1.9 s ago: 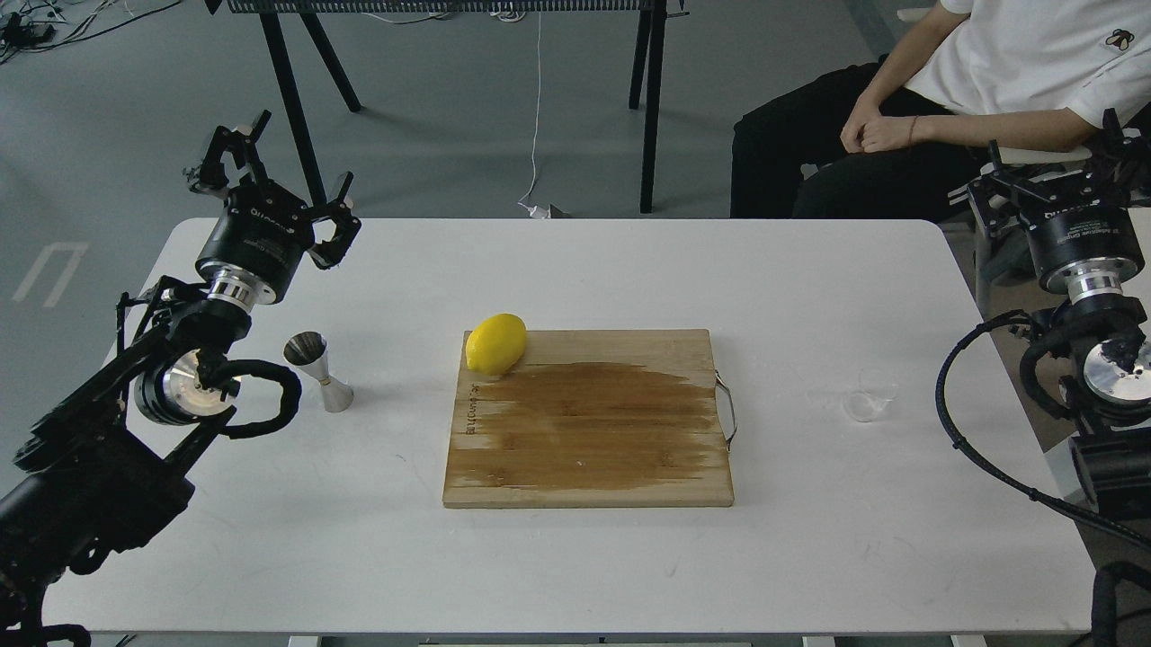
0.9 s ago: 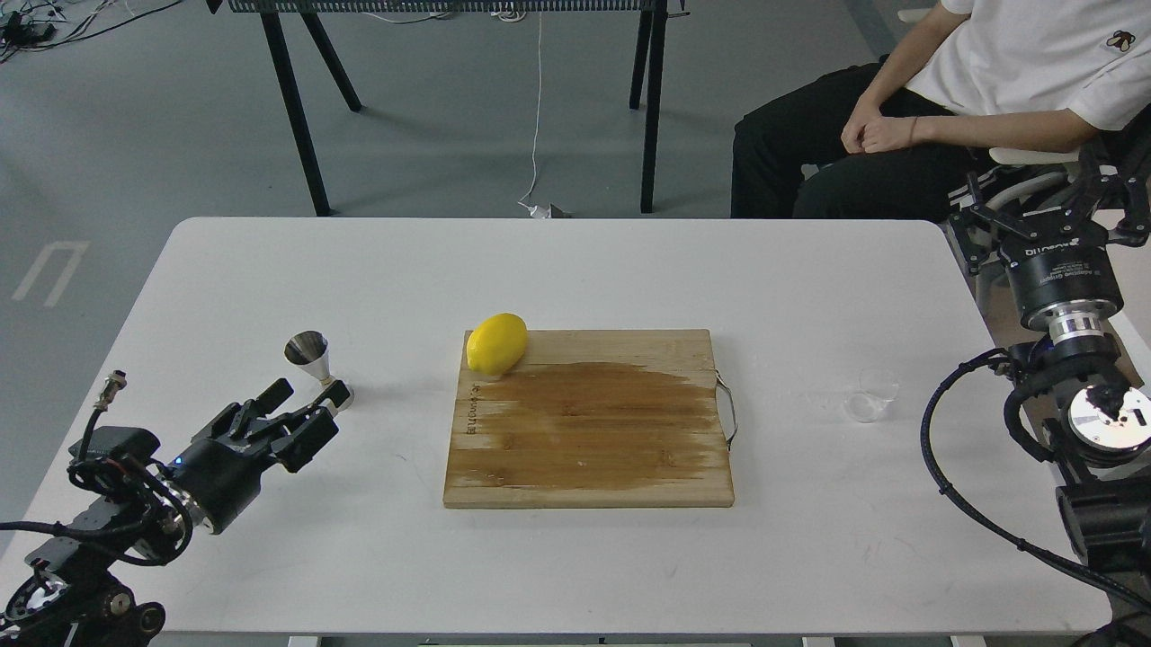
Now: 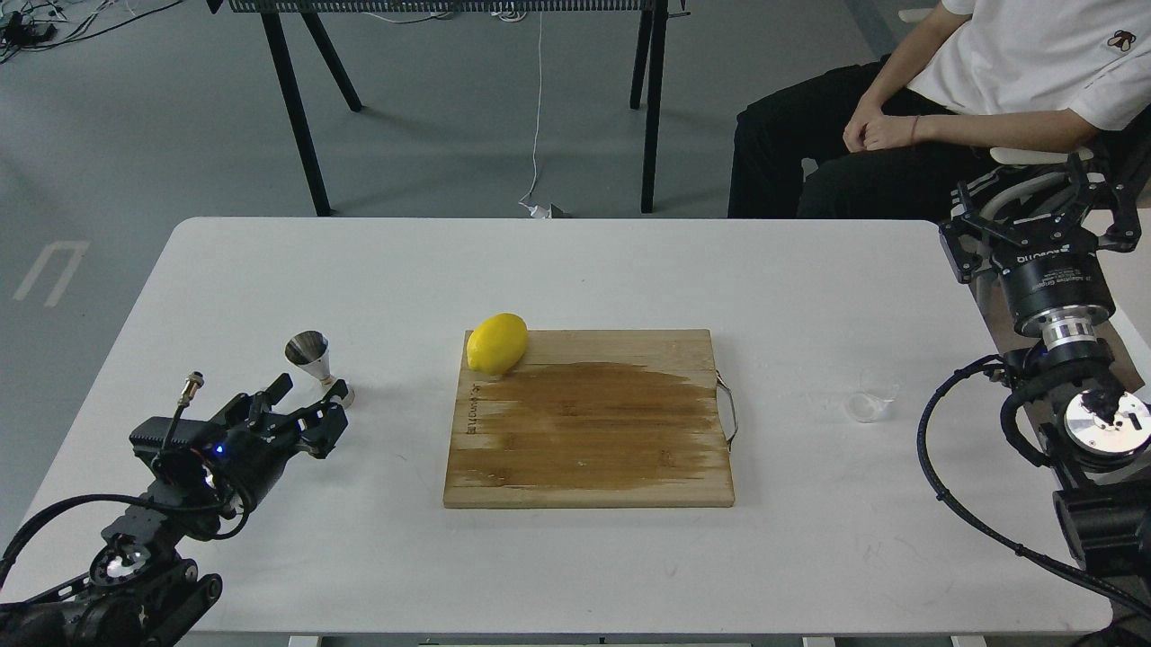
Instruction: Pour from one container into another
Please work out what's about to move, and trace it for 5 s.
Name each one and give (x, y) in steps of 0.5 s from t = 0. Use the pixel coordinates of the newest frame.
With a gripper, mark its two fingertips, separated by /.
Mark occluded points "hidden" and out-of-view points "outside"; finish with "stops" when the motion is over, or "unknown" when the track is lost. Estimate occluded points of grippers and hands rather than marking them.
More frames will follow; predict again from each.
steel jigger: (320, 372) (326, 346) (335, 309) (365, 258) (443, 292) (518, 337) (570, 374) (572, 372) (574, 370) (578, 371) (589, 375)
robot's left gripper: (346, 385)/(299, 378) (353, 370)/(327, 367) (347, 364)/(342, 363) (398, 252)/(393, 251) (561, 281)/(557, 279) (560, 348)/(556, 346) (590, 388)/(579, 383) (594, 393)/(576, 386) (595, 388)/(581, 382) (601, 372)/(580, 363) (615, 372)/(580, 356)
robot's right gripper: (1075, 158)/(972, 182) (1076, 160)/(973, 184) (1075, 161)/(972, 185) (1099, 168)/(994, 193) (1139, 171)/(1029, 197) (1138, 179)/(1029, 205) stops

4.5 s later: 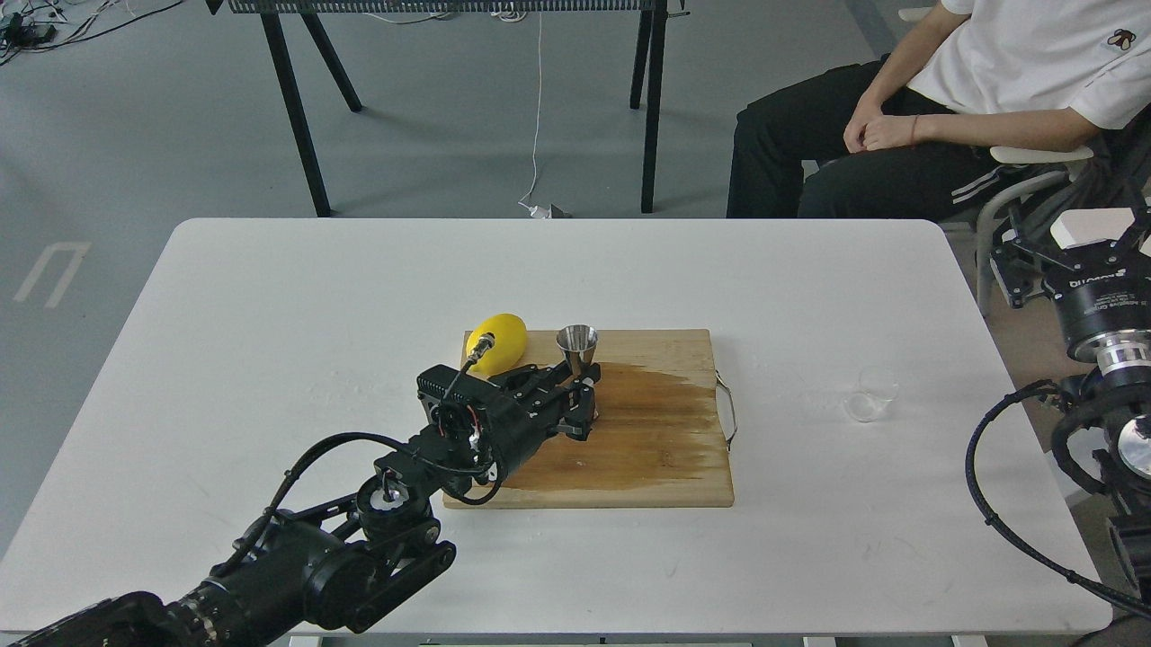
small clear glass cup: (869, 395) (869, 395) (869, 395) (869, 395) (869, 395) (869, 395) (869, 395) (869, 395) (869, 395) (870, 394) (859, 366)
robot's left gripper: (601, 372)/(581, 363) (616, 373)/(579, 356) (617, 382)/(574, 362) (536, 389)/(484, 363) (517, 332)/(468, 311) (336, 124)/(376, 184) (145, 137)/(235, 178) stops
robot's right gripper: (1133, 181)/(1024, 207) (1133, 182)/(1025, 207) (1133, 183)/(1025, 208) (1146, 220)/(1041, 243) outside/(1053, 313) (1078, 394)/(988, 416) (977, 410)/(899, 431) (943, 400)/(873, 412) (905, 396)/(848, 404) (879, 396)/(855, 399) (869, 378)/(848, 381)

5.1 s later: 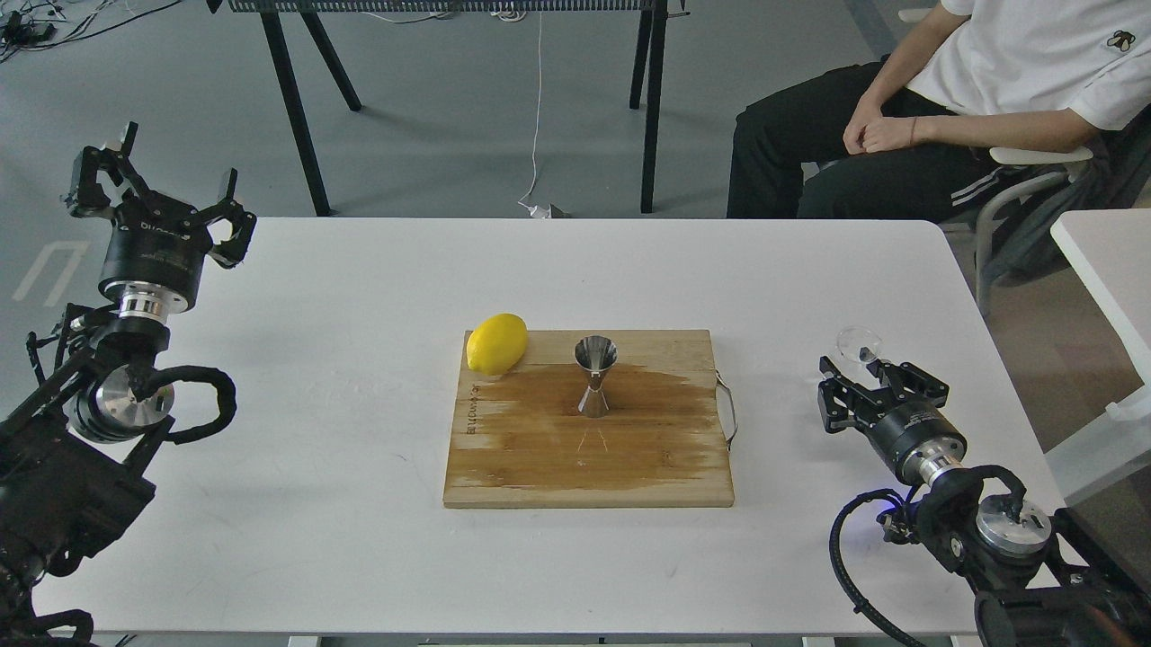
small clear glass cup: (854, 356) (795, 273) (677, 275) (642, 293) (607, 311) (598, 316) (596, 313) (603, 308) (606, 304) (594, 305) (627, 285)
robot's left gripper: (137, 132)/(227, 174) (124, 125)/(216, 169) (110, 123)/(204, 167) (111, 124)/(205, 168) (108, 126)/(202, 170) (106, 125)/(200, 169) (95, 123)/(190, 167) stops
robot's right gripper: (859, 358)/(839, 362) (806, 262)/(787, 276) (687, 253)/(675, 273) (640, 266)/(636, 287) (616, 281)/(614, 301) (611, 284)/(613, 303) (611, 273)/(615, 291) (609, 273)/(616, 288) (610, 267)/(619, 280) (593, 274)/(604, 284) (647, 243)/(648, 262)

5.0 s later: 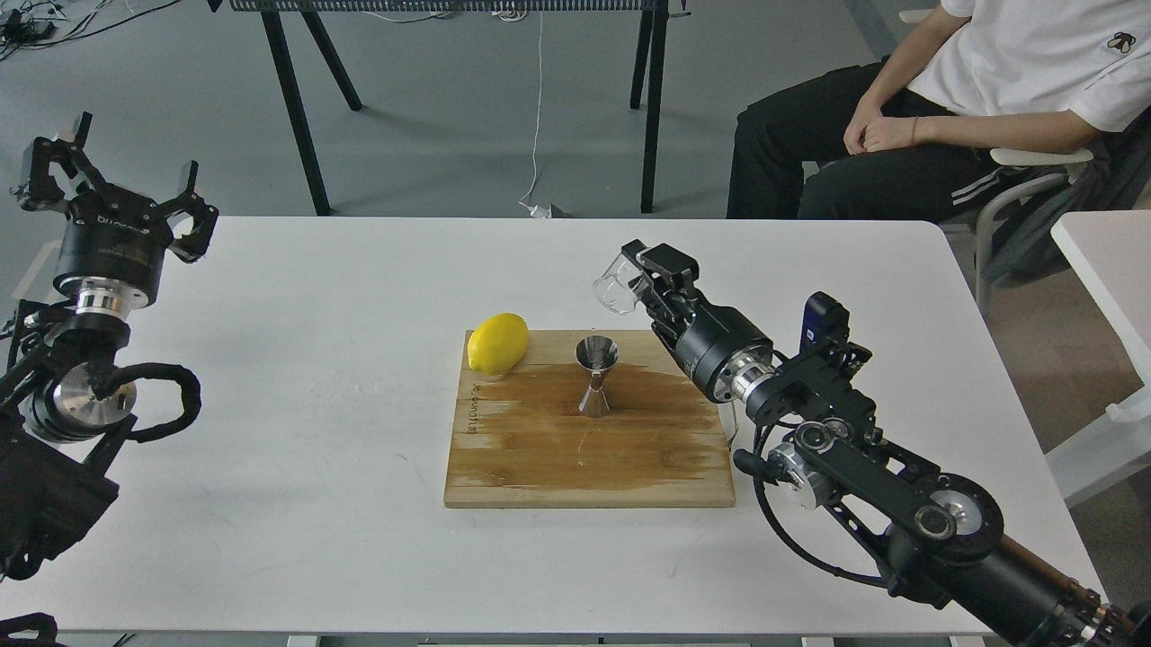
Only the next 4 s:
small clear glass cup: (622, 284) (750, 323) (852, 363) (855, 393) stops
robot's left gripper: (90, 122)/(186, 166) (112, 128)/(206, 171) (112, 131)/(205, 174) (113, 131)/(205, 174) (114, 128)/(207, 172) (111, 127)/(204, 171) (110, 126)/(203, 170) (111, 126)/(204, 170) (143, 121)/(235, 163)
robot's right gripper: (641, 245)/(643, 264) (797, 286)/(780, 302) (860, 359)/(836, 368) (870, 388)/(833, 400) (867, 386)/(843, 393) (877, 382)/(835, 395) (894, 364)/(829, 385) (931, 216)/(853, 248) (1000, 74)/(904, 120)

